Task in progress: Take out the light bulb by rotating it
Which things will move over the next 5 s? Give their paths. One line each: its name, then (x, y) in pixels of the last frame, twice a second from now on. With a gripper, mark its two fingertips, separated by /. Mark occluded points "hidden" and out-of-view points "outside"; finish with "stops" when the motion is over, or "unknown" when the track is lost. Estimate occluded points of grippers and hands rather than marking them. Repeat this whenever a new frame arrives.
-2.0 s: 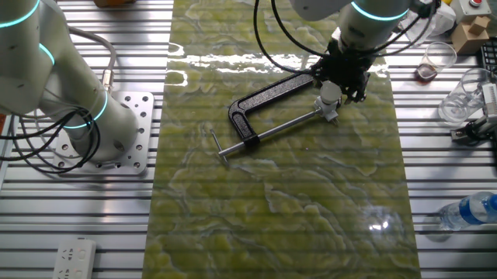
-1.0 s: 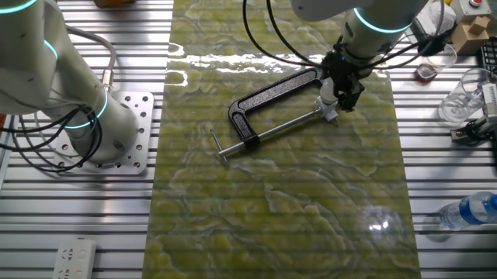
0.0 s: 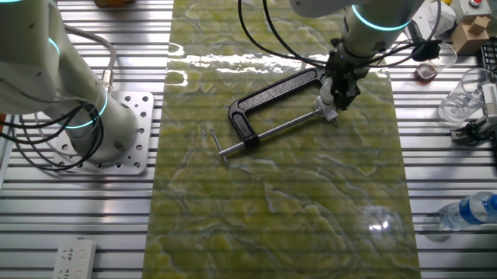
gripper: (329, 82)/(335, 105) (329, 87)/(334, 103) (327, 87)/(336, 102) (324, 88)/(338, 100) (322, 91)/(339, 97) (321, 92)/(339, 95) (321, 92)/(339, 94) (320, 91)/(341, 95) (320, 89)/(342, 97) (322, 86)/(341, 101) (325, 84)/(339, 103)

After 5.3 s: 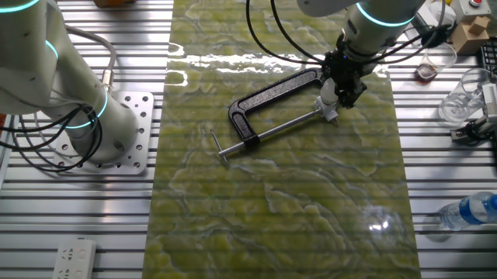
gripper: (326, 84)/(338, 103) (328, 83)/(336, 104) (329, 83)/(335, 104) (329, 86)/(334, 102) (328, 87)/(336, 102) (324, 89)/(338, 101) (323, 90)/(339, 98) (322, 92)/(340, 96) stops

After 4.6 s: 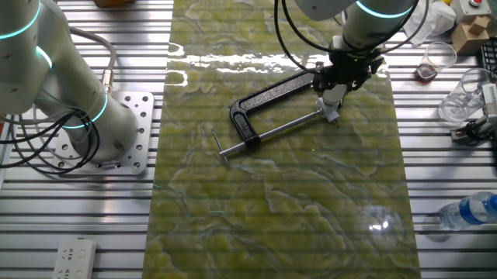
gripper: (322, 94)/(340, 94) (322, 94)/(340, 93) (322, 94)/(340, 93) (321, 92)/(345, 91) (320, 88)/(352, 90) (321, 83)/(352, 95) (326, 79)/(348, 102) (331, 79)/(344, 106) (332, 79)/(342, 108) (332, 83)/(339, 106) (333, 84)/(339, 105)

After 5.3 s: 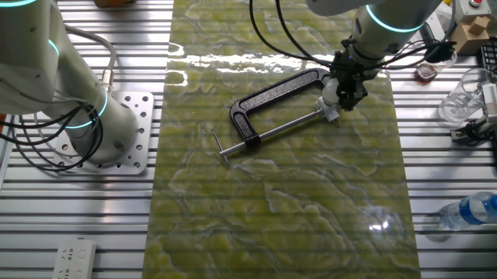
gripper: (332, 84)/(339, 105) (332, 87)/(339, 103) (330, 87)/(340, 102) (328, 89)/(342, 100) (326, 89)/(343, 98) stops

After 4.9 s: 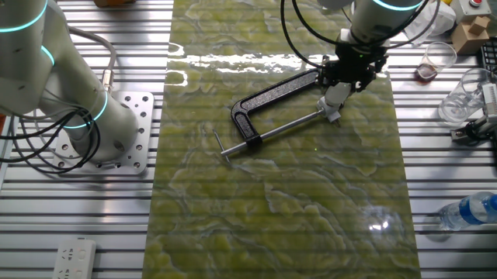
gripper: (326, 91)/(344, 94) (326, 90)/(344, 94) (324, 89)/(347, 94) (325, 87)/(348, 93) (326, 84)/(347, 96) (328, 83)/(346, 100) (330, 83)/(344, 103) stops

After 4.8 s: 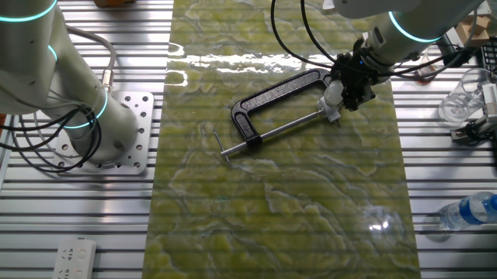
white light bulb: (335, 94) (335, 94) (335, 94) (335, 94) (335, 94) (335, 94) (336, 93) (337, 89) (337, 85) (334, 80) (330, 77)
gripper: (332, 85)/(341, 105) (332, 85)/(341, 105) (332, 85)/(341, 105) (332, 85)/(341, 105) (332, 87)/(340, 103) (331, 88)/(342, 102) (329, 88)/(345, 99) (329, 84)/(346, 94) (329, 81)/(345, 91) (327, 76)/(342, 87) (324, 72)/(337, 84)

